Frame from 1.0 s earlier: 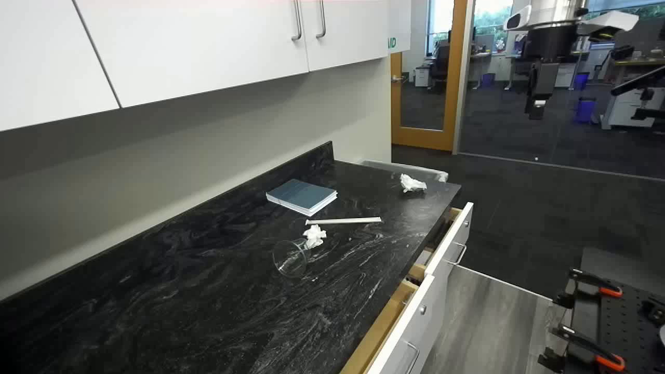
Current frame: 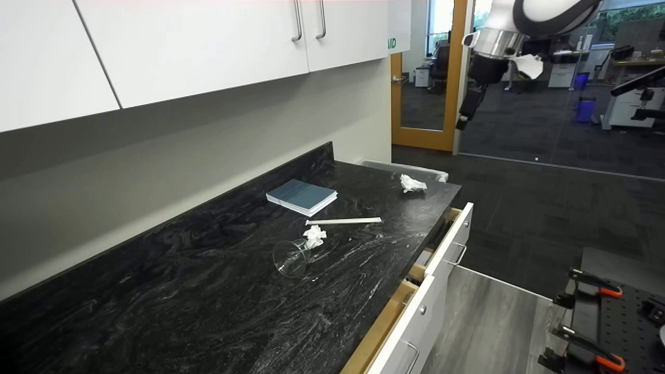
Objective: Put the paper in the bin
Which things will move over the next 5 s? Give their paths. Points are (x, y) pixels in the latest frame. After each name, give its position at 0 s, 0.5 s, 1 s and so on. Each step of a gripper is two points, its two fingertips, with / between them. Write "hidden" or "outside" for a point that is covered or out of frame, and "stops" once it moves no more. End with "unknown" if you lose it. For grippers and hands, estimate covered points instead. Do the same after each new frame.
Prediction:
crumpled white paper: (412, 184) (412, 184) (412, 184) (412, 184) (411, 185) (410, 186) (409, 179) (409, 165) (409, 151) hidden hidden
gripper: (467, 118)/(460, 127) (432, 145)/(418, 154) (422, 158)/(408, 168) (420, 163)/(406, 173) (414, 180)/(404, 188) (410, 184)/(407, 186) (407, 181)/(407, 181) (403, 143)/(403, 144) (407, 140)/(407, 140) (414, 136)/(405, 141) (414, 138)/(397, 145)

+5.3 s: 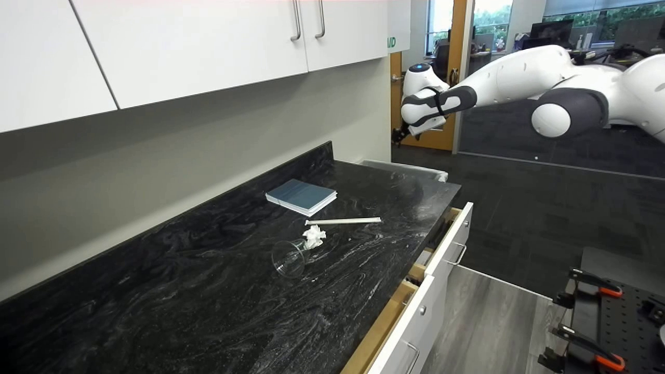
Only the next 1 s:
gripper: (416, 139)/(399, 146) (422, 140)/(407, 149) (436, 142)/(422, 151)

